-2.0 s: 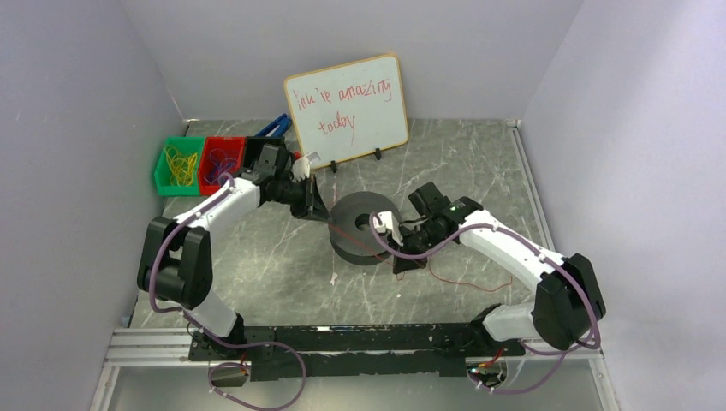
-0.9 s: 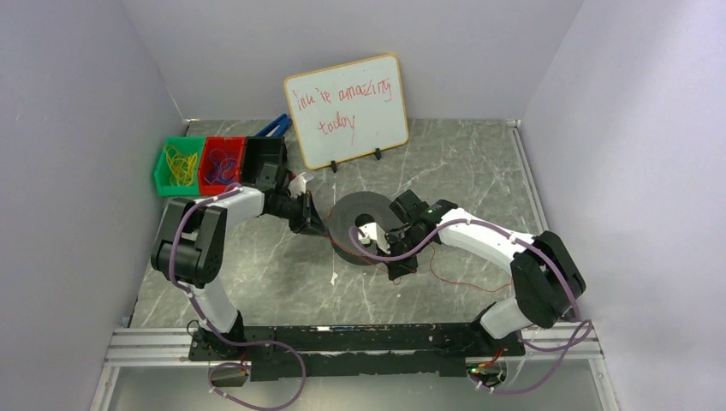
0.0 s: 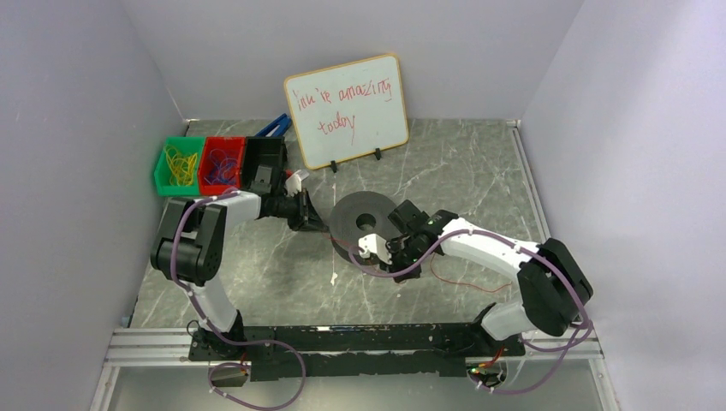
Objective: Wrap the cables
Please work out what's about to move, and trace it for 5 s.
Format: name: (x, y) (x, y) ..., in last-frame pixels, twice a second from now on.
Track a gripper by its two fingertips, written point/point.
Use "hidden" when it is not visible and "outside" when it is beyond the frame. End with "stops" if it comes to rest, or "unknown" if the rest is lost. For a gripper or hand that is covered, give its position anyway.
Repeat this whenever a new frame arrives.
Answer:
dark grey spool: (364, 228) (364, 228) (365, 228) (366, 228) (369, 227) (370, 227) (370, 227) (370, 227) (371, 226) (376, 213) (379, 207)
thin red cable: (415, 268) (415, 268) (415, 265) (416, 262) (418, 264) (420, 263) (421, 262) (421, 262) (422, 262) (427, 257) (436, 250)
robot's left gripper: (328, 230)/(328, 230) (324, 233)/(324, 233) (331, 228)/(331, 227) (336, 225)/(337, 224) (337, 228)/(341, 225) (323, 226)/(335, 217) (315, 190)/(331, 203) (331, 213)/(333, 240) (350, 221)/(349, 239) (355, 210)/(355, 210) (358, 204)/(358, 205)
robot's right gripper: (396, 280)/(396, 280) (398, 280)/(398, 280) (408, 271)/(408, 271) (414, 262)/(414, 262) (413, 262)/(413, 262) (419, 259)/(419, 259) (418, 259)/(418, 259) (417, 258)/(417, 258) (418, 259)/(418, 259) (418, 256)/(418, 256) (422, 224)/(422, 224)

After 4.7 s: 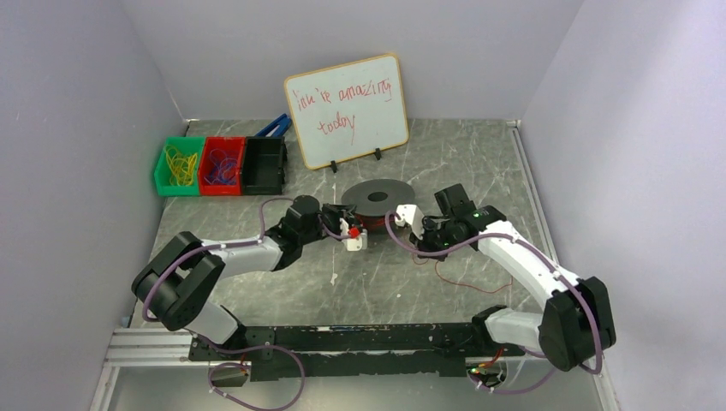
thin red cable: (430, 255) (439, 246) (443, 240) (444, 235) (443, 230) (438, 225) (433, 220) (429, 216) stops
robot's left gripper: (355, 209)/(355, 209) (357, 202)/(357, 202) (357, 206)/(357, 206) (357, 209)/(357, 211) (346, 228)/(347, 235) (346, 224)/(348, 236) (342, 217)/(347, 230) (342, 208)/(347, 222) (352, 189)/(357, 205) (359, 198)/(364, 213) (361, 199)/(366, 214)
robot's right gripper: (419, 255)/(419, 255) (428, 217)/(428, 217) (432, 201)/(432, 201) (432, 188)/(432, 188) (427, 184)/(427, 184) (421, 162)/(421, 162) (405, 156)/(405, 156) (403, 174)/(403, 174) (400, 191)/(400, 191) stops

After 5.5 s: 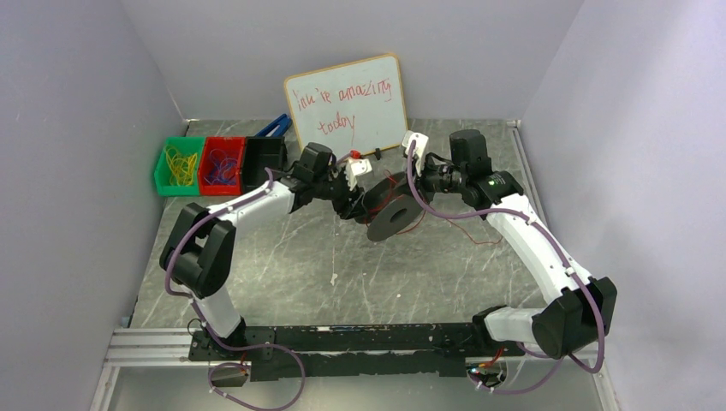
dark grey spool: (390, 205) (392, 208) (386, 204) (377, 192) (372, 177) (367, 162) (367, 147) (361, 136) (354, 134) (349, 159) (341, 184)
thin red cable: (428, 213) (428, 216) (427, 216) (427, 212) (431, 205) (436, 199) (436, 196) (427, 198) (418, 199) (405, 210) (399, 220)
robot's left gripper: (363, 199)/(369, 214) (367, 207)/(367, 208) (365, 207)/(365, 207) (347, 194)/(347, 194) (340, 193)/(340, 193) (340, 169)/(340, 169) (339, 160)/(339, 160) (334, 148)/(334, 148) (331, 150)/(331, 150) (332, 159)/(332, 159) (325, 181)/(325, 181)
robot's right gripper: (395, 188)/(395, 188) (396, 188)/(396, 188) (410, 182)/(410, 182) (418, 180)/(418, 180) (423, 175)/(423, 175) (419, 175)/(419, 175) (409, 180)/(409, 180) (393, 179)/(393, 179) (370, 187)/(370, 187) (356, 200)/(356, 200) (341, 192)/(341, 192)

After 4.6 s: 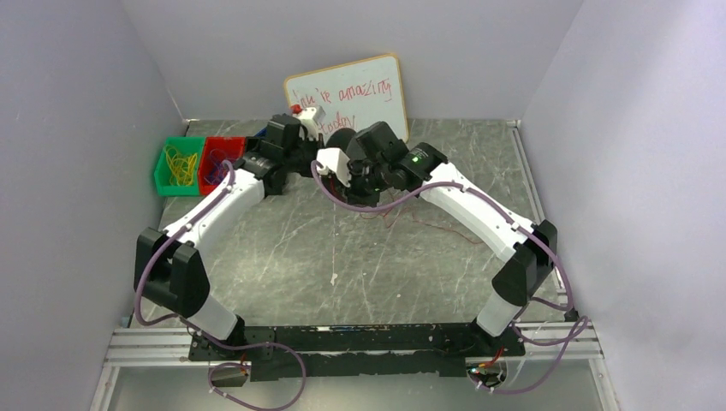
dark grey spool: (348, 166) (339, 189) (343, 192) (347, 194) (347, 195) (347, 196) (348, 195) (353, 192) (357, 190) stops
robot's left gripper: (333, 166)/(333, 166) (326, 182)/(327, 182) (332, 183)/(332, 183) (331, 188)/(333, 190) (331, 184)/(341, 190) (333, 185)/(344, 192) (334, 185)/(347, 193) (338, 183)/(348, 188) (345, 186)/(345, 186) (346, 190)/(346, 191) (339, 179)/(340, 179)
robot's right gripper: (349, 202)/(349, 202) (345, 190)/(345, 190) (368, 183)/(368, 183) (377, 177)/(377, 177) (367, 180)/(367, 180) (361, 171)/(361, 171) (358, 176)/(358, 176) (359, 176)/(359, 176) (366, 171)/(366, 171) (379, 160)/(379, 160) (396, 166)/(396, 166)

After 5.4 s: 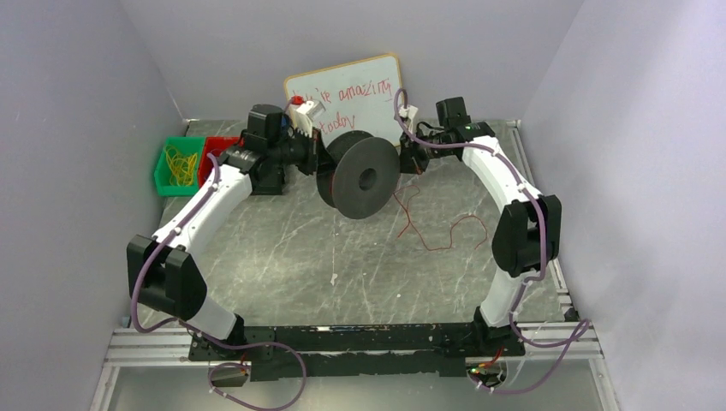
dark grey spool: (357, 175) (344, 146) (342, 149) (341, 155) (340, 169) (341, 181) (342, 192) (343, 200) stops
thin red cable: (414, 213) (414, 206) (405, 212) (395, 220) (386, 226) (388, 225) stops
robot's left gripper: (339, 165)/(339, 166) (325, 139)/(325, 139) (320, 133)/(321, 133) (314, 129)/(314, 129) (326, 160)/(326, 160) (322, 171)/(322, 171) (326, 182)/(326, 182) (331, 183)/(337, 186) (331, 185)/(341, 192) (333, 183)/(344, 190) (335, 182)/(347, 188)
robot's right gripper: (392, 171)/(392, 171) (398, 179)/(398, 179) (393, 194)/(393, 194) (355, 203)/(355, 203) (330, 186)/(330, 186) (353, 180)/(353, 180) (377, 170)/(377, 170) (359, 180)/(359, 180) stops

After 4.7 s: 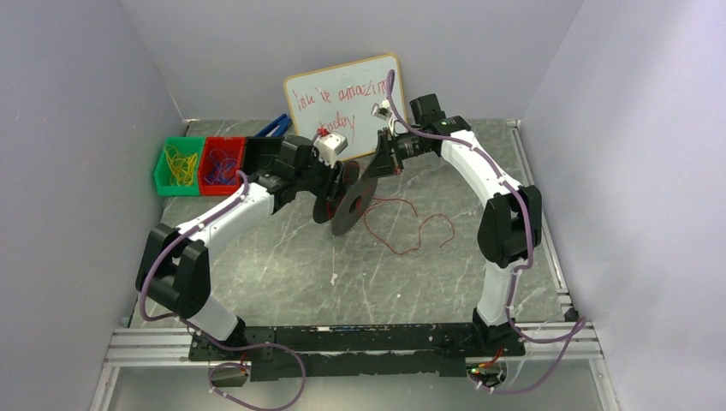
dark grey spool: (345, 198) (347, 197) (350, 196) (353, 195) (351, 197) (342, 181) (333, 158) (333, 147) (335, 142) stops
robot's left gripper: (334, 182)/(345, 189) (337, 179)/(348, 185) (341, 177)/(351, 183) (348, 178)/(348, 179) (350, 185)/(350, 185) (335, 164)/(335, 164) (321, 135)/(321, 135) (319, 126)/(319, 126) (324, 124)/(324, 124) stops
robot's right gripper: (362, 178)/(362, 178) (361, 179)/(361, 179) (361, 180)/(361, 180) (362, 179)/(362, 179) (387, 168)/(387, 168) (386, 180)/(386, 180) (394, 185)/(394, 185) (380, 181)/(380, 180) (372, 178)/(372, 176) stops

